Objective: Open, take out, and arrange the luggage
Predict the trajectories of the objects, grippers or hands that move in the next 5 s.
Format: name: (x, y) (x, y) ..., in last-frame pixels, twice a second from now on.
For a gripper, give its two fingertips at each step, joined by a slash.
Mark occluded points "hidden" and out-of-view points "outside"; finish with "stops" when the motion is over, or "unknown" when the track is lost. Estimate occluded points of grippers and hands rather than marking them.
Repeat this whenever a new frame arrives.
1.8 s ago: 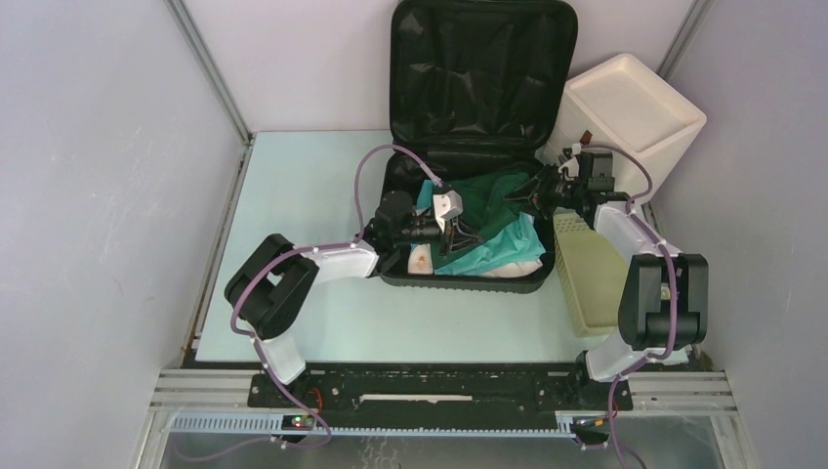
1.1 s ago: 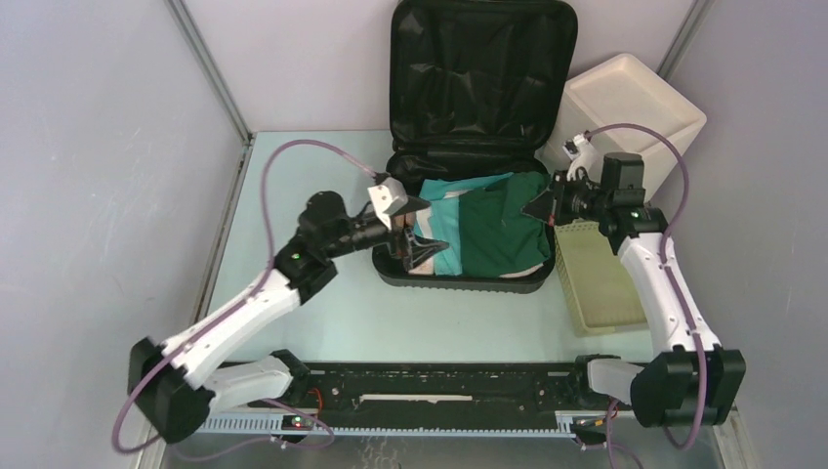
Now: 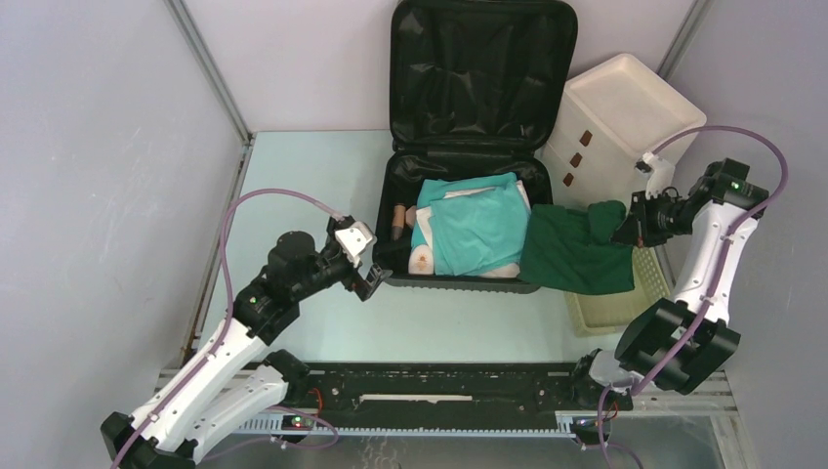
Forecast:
dark green garment: (578, 249) (594, 258) (607, 262) (612, 260) (613, 262) (617, 268) stops
robot's right gripper: (614, 239)/(614, 239) (629, 251)/(629, 251) (645, 251)/(645, 251) (641, 237)/(641, 237) (633, 245)/(633, 245) (634, 238)/(637, 235) (635, 237)/(658, 224) (603, 225)/(622, 213) (574, 267)/(591, 262) (572, 271)/(585, 268) (578, 271)/(578, 271)

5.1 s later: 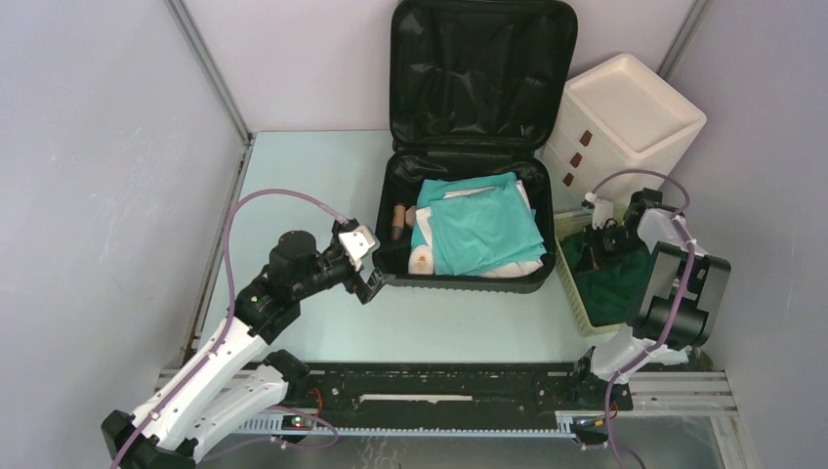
robot's left gripper: (371, 240)/(394, 274) (372, 241)/(394, 275) (377, 241)/(398, 276) (409, 238)/(432, 245) (426, 212)/(446, 206) (426, 227)/(442, 222) (433, 230)/(447, 226) (442, 230)/(442, 230) (449, 217)/(449, 217) (451, 217)/(451, 217) (461, 217)/(461, 217)
robot's right gripper: (576, 270)/(576, 270) (565, 274)/(581, 270) (569, 239)/(589, 226) (539, 266)/(551, 248) (541, 260)/(555, 243) (540, 261)/(555, 244) (540, 261)/(555, 244) (540, 262)/(555, 244) (540, 261)/(555, 244) (537, 262)/(551, 243) (534, 262)/(546, 241)

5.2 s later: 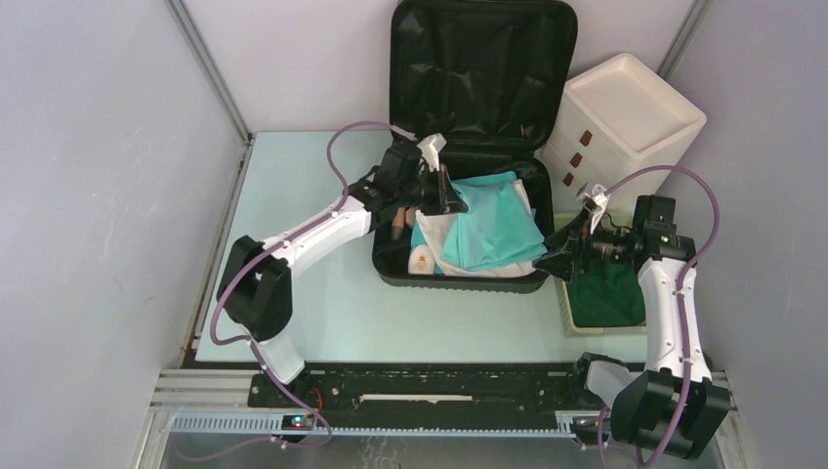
plain turquoise garment: (492, 227) (494, 225) (491, 230) (488, 235) (487, 238) (485, 240) (485, 240) (490, 234) (515, 235) (550, 253) (598, 280)
robot's left gripper: (466, 209)/(466, 209) (477, 204)/(477, 204) (468, 230)/(468, 230) (456, 241)/(456, 241) (454, 265)/(454, 265) (454, 270)/(454, 270) (456, 273)/(456, 273) (451, 268)/(451, 268) (455, 225)/(455, 225) (505, 238)/(505, 238) (563, 261)/(563, 261)
robot's right gripper: (533, 262)/(544, 240) (531, 258)/(539, 238) (508, 190)/(520, 180) (494, 186)/(510, 173) (504, 220)/(501, 185) (485, 217)/(483, 184) (476, 221)/(480, 199) (484, 207)/(484, 207) (540, 194)/(540, 194) (598, 234)/(598, 234) (651, 259)/(651, 259)

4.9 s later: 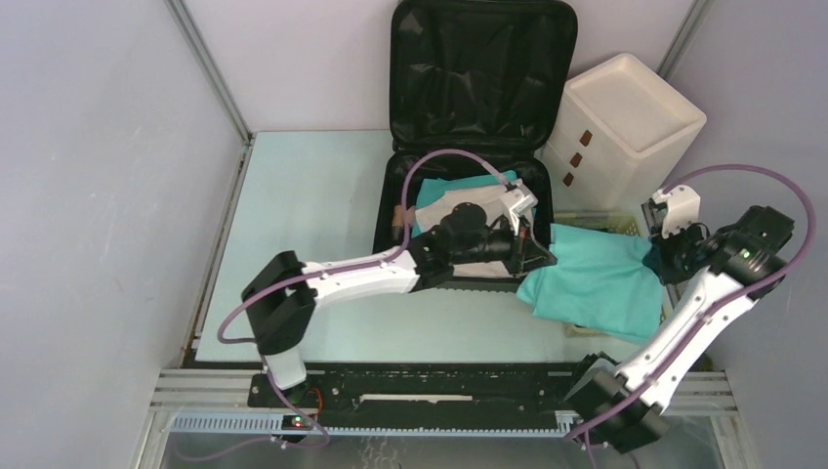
plain turquoise garment: (596, 281) (613, 275) stops
robot's left gripper: (556, 261)/(556, 261) (588, 257)/(588, 257) (564, 249)/(578, 258) (514, 212)/(534, 231) (403, 211)/(435, 237) (360, 210)/(394, 222) (372, 219)/(399, 220) (364, 226)/(395, 226) (385, 223)/(410, 222) (413, 221)/(436, 219) (411, 233)/(435, 237)
robot's right gripper: (648, 259)/(648, 259) (657, 250)/(657, 250) (631, 238)/(645, 231) (634, 220)/(665, 205) (573, 239)/(595, 216) (553, 264)/(574, 238) stops

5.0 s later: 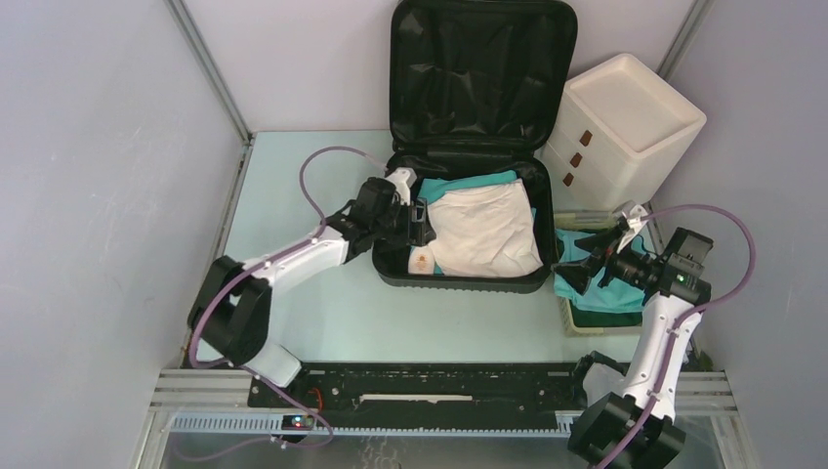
robot's left gripper: (410, 232)/(435, 235) (385, 216)/(413, 227) (334, 230)/(371, 245) (335, 232)/(371, 247) (335, 232)/(370, 247) (336, 232)/(372, 248) (336, 232)/(372, 248) (338, 233)/(373, 249) (339, 233)/(374, 250) (359, 237)/(388, 259) (364, 236)/(392, 260)
robot's right gripper: (553, 264)/(574, 242) (519, 227)/(542, 209) (515, 223)/(534, 221) (512, 233)/(533, 231) (520, 232)/(520, 232) (519, 224)/(522, 224) (519, 230)/(531, 227) (528, 224)/(528, 224) (534, 208)/(534, 208) (528, 195)/(544, 190) (528, 251)/(532, 230)

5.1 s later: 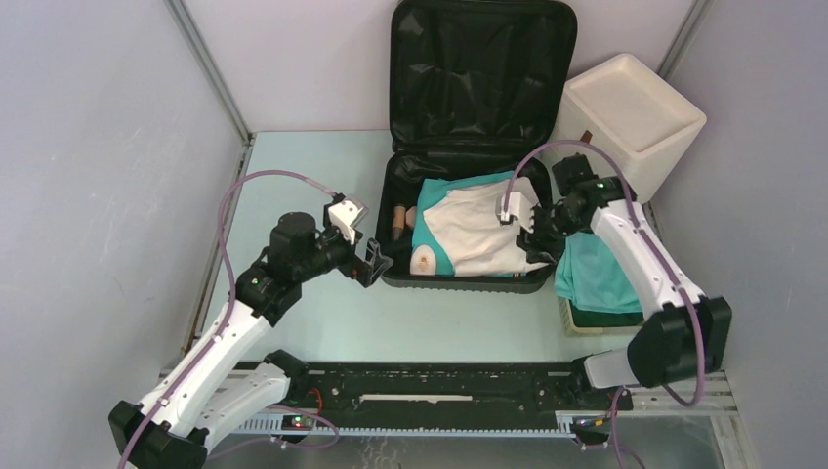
white garment: (488, 229) (487, 229) (481, 225) (477, 220) (475, 217) (476, 214) (475, 216) (475, 220) (474, 223) stops
robot's left gripper: (364, 236)/(392, 260) (364, 236)/(391, 260) (365, 236)/(393, 261) (391, 244)/(411, 275) (455, 233)/(468, 272) (477, 221)/(490, 257) (488, 237)/(489, 238) (469, 190)/(469, 191) (465, 195)/(465, 196) (468, 203)/(468, 205) (472, 205)/(472, 206)
robot's right gripper: (529, 261)/(530, 243) (536, 266)/(538, 248) (536, 248)/(536, 248) (526, 220)/(526, 220) (520, 216)/(520, 216) (518, 221)/(518, 221) (519, 225)/(519, 225) (534, 246)/(546, 219) (531, 246)/(542, 204) (495, 261)/(499, 219) (492, 224)/(494, 219)

